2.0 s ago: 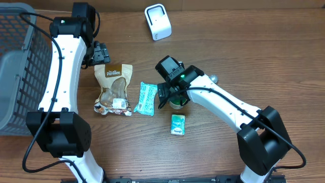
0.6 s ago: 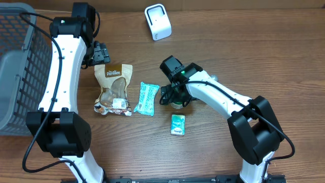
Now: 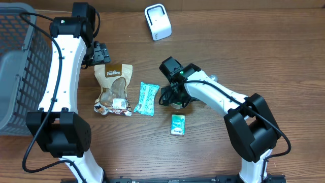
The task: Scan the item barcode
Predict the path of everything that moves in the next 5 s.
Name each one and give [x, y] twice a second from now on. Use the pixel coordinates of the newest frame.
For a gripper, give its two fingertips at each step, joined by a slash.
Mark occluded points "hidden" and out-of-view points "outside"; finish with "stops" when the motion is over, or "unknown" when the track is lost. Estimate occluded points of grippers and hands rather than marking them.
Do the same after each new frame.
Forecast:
jar with green lid: [177, 101] [177, 101] [177, 97] [176, 93] [170, 65] [160, 21] [155, 3] [154, 3] [154, 2] [154, 5] hidden
robot's right gripper: [168, 101]/[190, 98] [172, 101]/[187, 98] [171, 95]/[186, 93] [168, 94]/[183, 93] [174, 49]/[190, 48] [160, 10]/[175, 9] [152, 9]/[165, 8] [149, 3]/[162, 2] [151, 1]/outside [151, 7]/[163, 6] outside

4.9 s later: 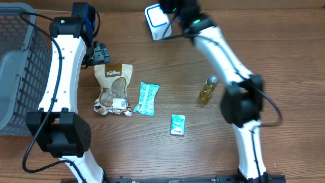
robot's right gripper: outside [251, 38]/[265, 44] [253, 69]/[265, 76] [247, 71]/[268, 84] [256, 36]/[281, 51] [244, 40]/[267, 55] [216, 49]/[241, 59] [204, 53]/[230, 61] [196, 63]/[223, 68] [205, 73]/[233, 79] [202, 75]/[227, 82]

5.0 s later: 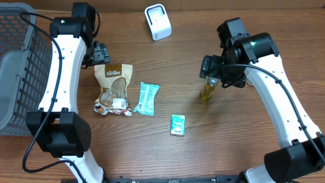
robot's right gripper: [202, 75]/[227, 82] [200, 77]/[222, 84] [205, 79]/[219, 84] [207, 81]/[218, 82] [200, 81]/[225, 82] [200, 80]/[224, 81] [199, 77]/[224, 79] [200, 79]/[224, 83] [203, 81]/[220, 87] stops

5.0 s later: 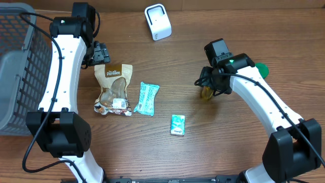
yellow bottle with silver cap: [209, 88] [209, 88] [209, 89] [209, 89] [209, 89] [205, 90] [196, 91] [186, 93] stops
robot's right gripper: [204, 82]/[220, 87] [206, 83]/[219, 87] [206, 85]/[220, 88] [206, 85]/[220, 88] [207, 85]/[218, 88] [209, 86]/[216, 88] [201, 81]/[206, 81] [194, 88]/[196, 88] stops

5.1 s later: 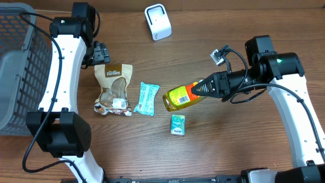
yellow bottle with silver cap: [186, 95] [187, 95] [186, 98] [196, 70] hidden hidden [166, 7] [164, 12] [168, 11] hidden [227, 71]
robot's right gripper: [194, 91]/[196, 90] [194, 91]/[196, 91] [195, 93]/[196, 92] [201, 65]/[206, 63] outside [160, 9]/[166, 4] [161, 11]/[166, 8] [160, 18]/[165, 14] [164, 15]/[169, 11] [193, 25]/[200, 21] [230, 72]/[238, 72]

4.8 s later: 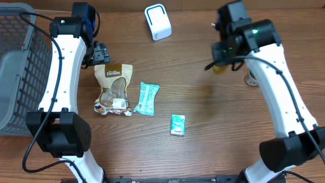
yellow bottle with silver cap: [222, 62] [236, 86] [247, 89] stops
small teal tissue pack: [178, 125] [178, 125] [178, 125] [178, 125] [178, 125] [177, 125] [176, 124] [176, 120] [177, 106] stops
robot's right gripper: [220, 59]/[228, 57] [235, 80]/[243, 81] [246, 83]/[253, 84] [240, 80]/[264, 86] [211, 61]/[228, 66] [181, 110]/[192, 110] [176, 131]/[183, 130] [178, 125]/[184, 125] [179, 111]/[186, 109] [177, 106]/[190, 103] [166, 110]/[177, 108]

